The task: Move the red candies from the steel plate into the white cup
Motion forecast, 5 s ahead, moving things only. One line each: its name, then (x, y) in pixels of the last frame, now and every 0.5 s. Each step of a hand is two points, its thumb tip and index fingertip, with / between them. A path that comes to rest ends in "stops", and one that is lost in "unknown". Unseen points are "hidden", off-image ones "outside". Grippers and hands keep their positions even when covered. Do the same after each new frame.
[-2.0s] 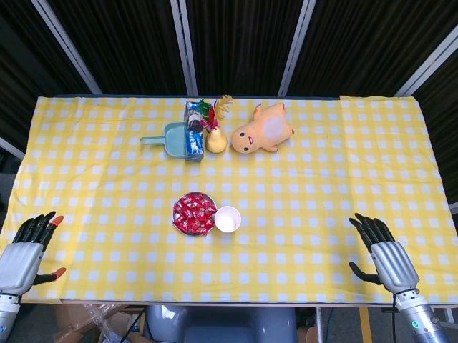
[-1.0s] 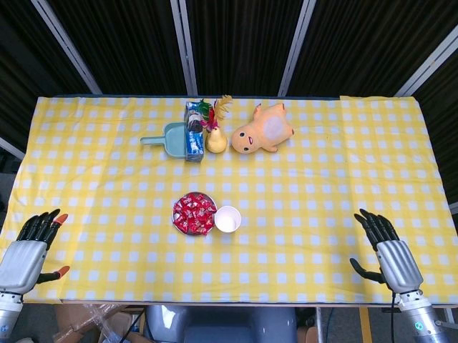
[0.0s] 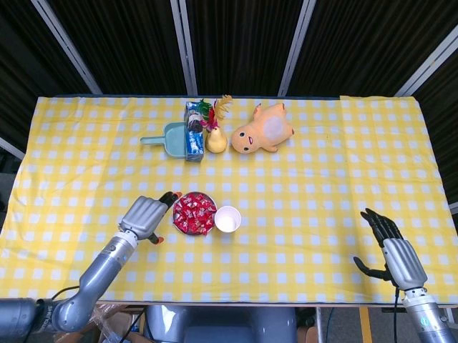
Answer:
left robot hand: (162, 239)/(181, 194) (179, 236)/(195, 197) (184, 232)/(201, 200) (188, 229)/(200, 205) (188, 219)/(197, 202) (199, 211)/(207, 197) (219, 216)/(227, 203) (226, 223)/(234, 210) (227, 227)/(236, 213) (226, 228)/(234, 213) (224, 226)/(234, 209)

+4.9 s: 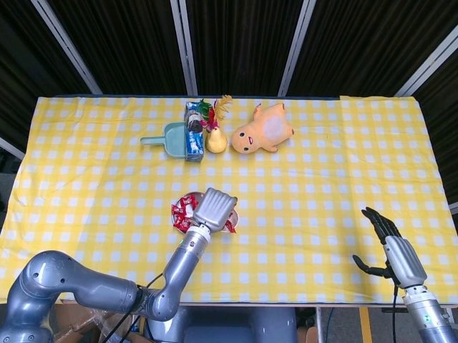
left robot hand: (224, 227)/(233, 211) (226, 226)/(238, 204) (228, 227)/(243, 202) (222, 226)/(239, 193) (191, 226)/(207, 190) (178, 230)/(193, 195) (176, 230)/(190, 194) (183, 234)/(199, 198) (189, 237)/(203, 204) (187, 234)/(200, 209) (184, 232)/(196, 210)

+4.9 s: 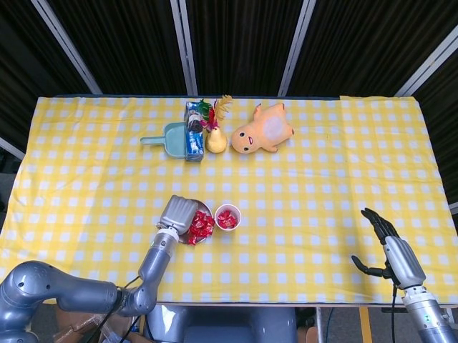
left robot hand: (184, 234)/(197, 211) (184, 224)/(194, 206) (203, 218)/(212, 200) (223, 224)/(232, 204) (230, 230)/(242, 204) (228, 229)/(243, 198) (212, 228)/(228, 192) (187, 232)/(204, 195) (184, 239)/(200, 207) (186, 238)/(198, 212) (184, 233)/(194, 214)

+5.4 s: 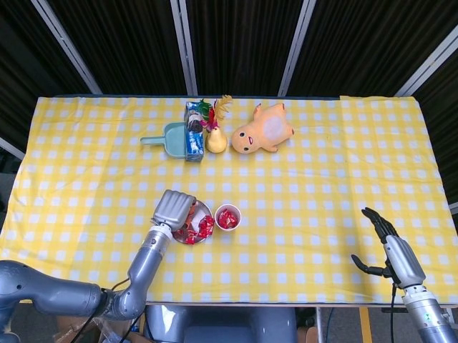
left robot hand: (183, 226)/(192, 209) (206, 217)/(214, 199) (224, 224)/(233, 206) (232, 228)/(242, 206) (225, 227)/(239, 197) (201, 231)/(218, 197) (185, 243)/(204, 211) (188, 248)/(205, 217) (185, 247)/(201, 218) (184, 245)/(199, 220) (183, 243)/(195, 224)

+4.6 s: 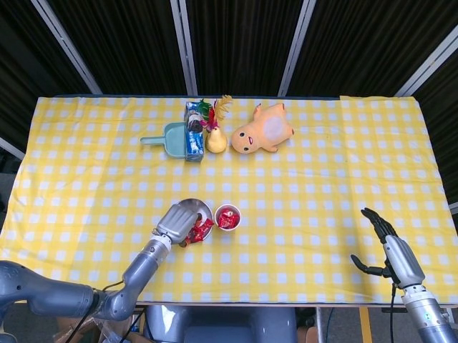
left robot hand: (184, 245)/(199, 220) (183, 243)/(194, 224) (182, 232)/(190, 216) (202, 227)/(211, 209) (219, 225)/(229, 205) (227, 230)/(238, 209) (226, 226)/(238, 201) (217, 219)/(228, 193) (197, 229)/(208, 202) (191, 240)/(206, 212) (192, 244)/(209, 216)

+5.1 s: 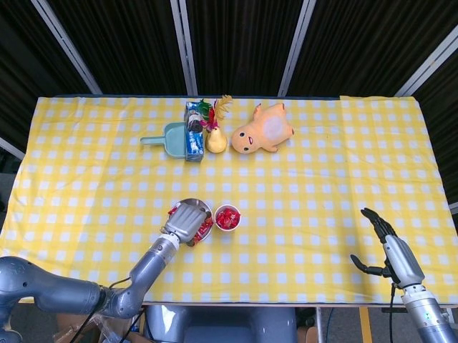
left robot hand: (192, 244)/(209, 217) (192, 240)/(207, 217) (191, 241)/(206, 219) (190, 242)/(203, 223) (191, 232)/(200, 217) (205, 214)/(214, 198) (221, 218)/(231, 201) (229, 221)/(241, 200) (221, 216)/(233, 186) (174, 224)/(181, 181) (115, 247)/(117, 194)

